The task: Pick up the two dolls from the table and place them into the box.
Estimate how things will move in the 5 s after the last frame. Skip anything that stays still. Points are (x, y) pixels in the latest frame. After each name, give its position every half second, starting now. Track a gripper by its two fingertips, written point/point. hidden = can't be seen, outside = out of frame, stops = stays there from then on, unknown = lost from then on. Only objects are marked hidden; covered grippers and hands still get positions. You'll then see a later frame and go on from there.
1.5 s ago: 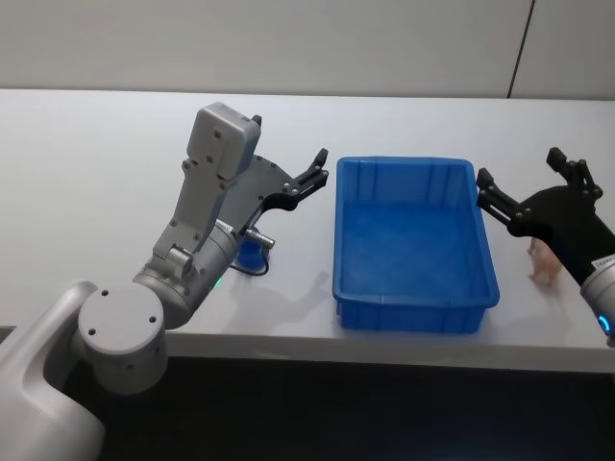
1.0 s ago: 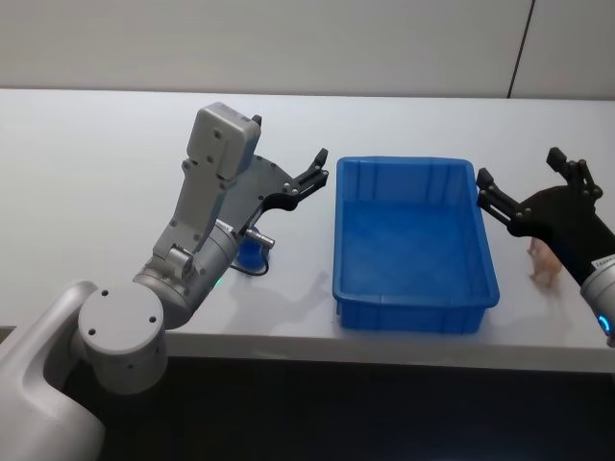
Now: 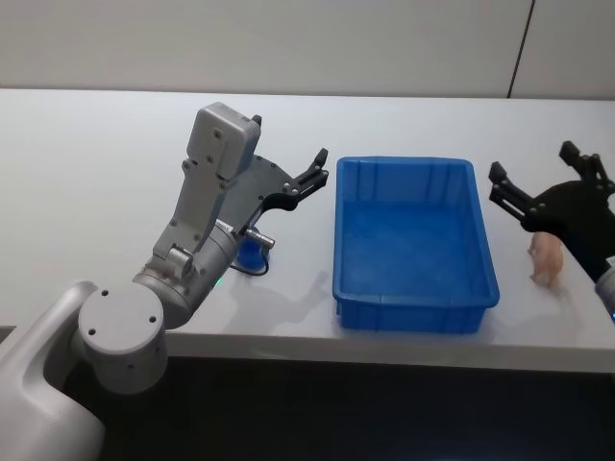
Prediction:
brown toy lion: hidden hidden hidden hidden hidden hidden hidden (613, 247) hidden (608, 134) (520, 139)
robot's right gripper: (496, 174)/(563, 154) (542, 184)/(610, 167) (591, 202)/outside (612, 211)/outside outside outside (613, 254)/outside outside outside (603, 162)/outside (523, 140)/(544, 133)

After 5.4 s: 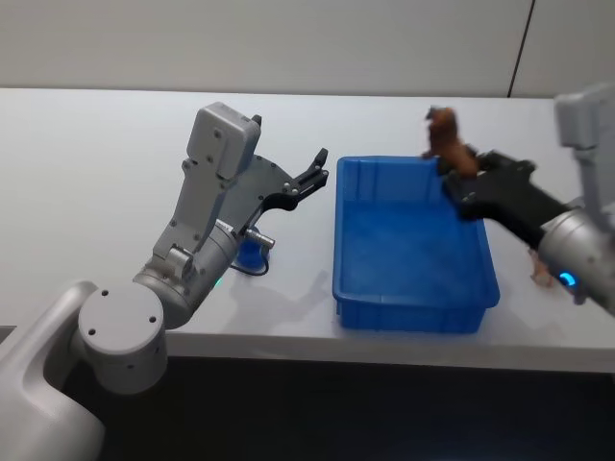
brown toy lion: (449, 144) (421, 188) (394, 231) (378, 257) stops
pink toy pig: (546, 250) (546, 250) (546, 250) (546, 250) (546, 250) (546, 250) (548, 240) (551, 227) (554, 215) (515, 218) (476, 220)
robot's right gripper: (444, 167)/(463, 157) (397, 200)/(429, 180) (409, 187)/(463, 157) (483, 186)/(544, 164) (536, 229)/(598, 214) (534, 259)/(593, 245) (533, 264)/(583, 253) (548, 258)/(573, 253) (550, 235)/(573, 230) (523, 192)/(547, 184) (456, 176)/(478, 165)

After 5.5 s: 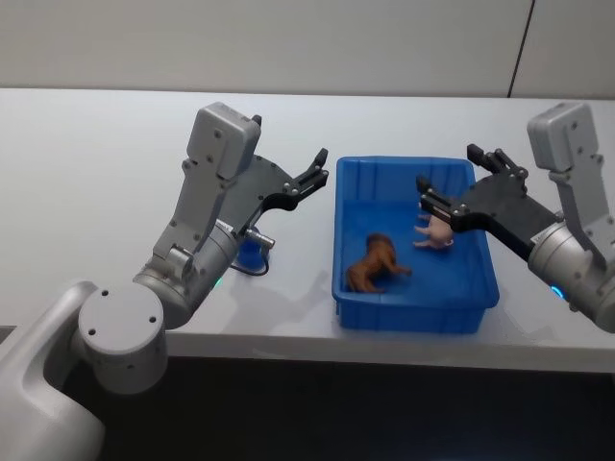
blue toy duck: (251, 249) (251, 249) (251, 249) (251, 249) (251, 249) (251, 249) (251, 249) (251, 249) (253, 248) (258, 243) (291, 193)
robot's left gripper: (252, 123)/(314, 154) (252, 123)/(314, 154) (252, 123)/(314, 154) (236, 138)/(296, 169) (231, 166)/(288, 196) (237, 191)/(288, 220) (231, 217)/(278, 245) (224, 237)/(267, 262) (233, 246)/(259, 261) (241, 242)/(261, 254) (265, 189)/(282, 200)
robot's right gripper: (423, 184)/(467, 158) (445, 177)/(504, 144) (486, 186)/(547, 155) (499, 190)/(560, 159) (503, 190)/(564, 160) stops

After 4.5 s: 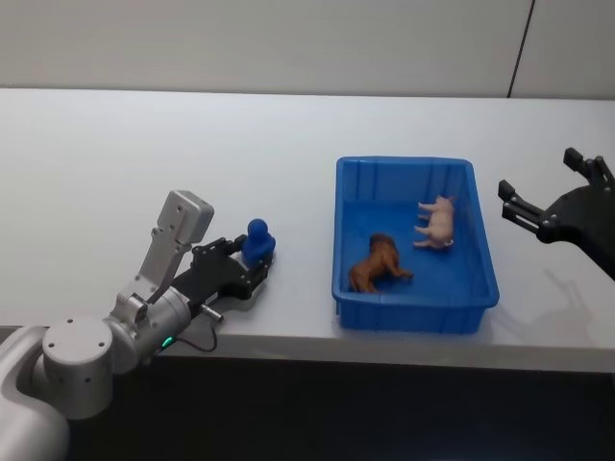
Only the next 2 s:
brown toy lion: (379, 264) (379, 264) (379, 264) (390, 269) (397, 272)
blue toy duck: (258, 243) (291, 193) (334, 157) (352, 208) (362, 239)
robot's left gripper: (241, 242)/(261, 254) (265, 189)/(282, 200) (322, 158)/(335, 169) (351, 141)/(388, 171) (339, 122)/(390, 162)

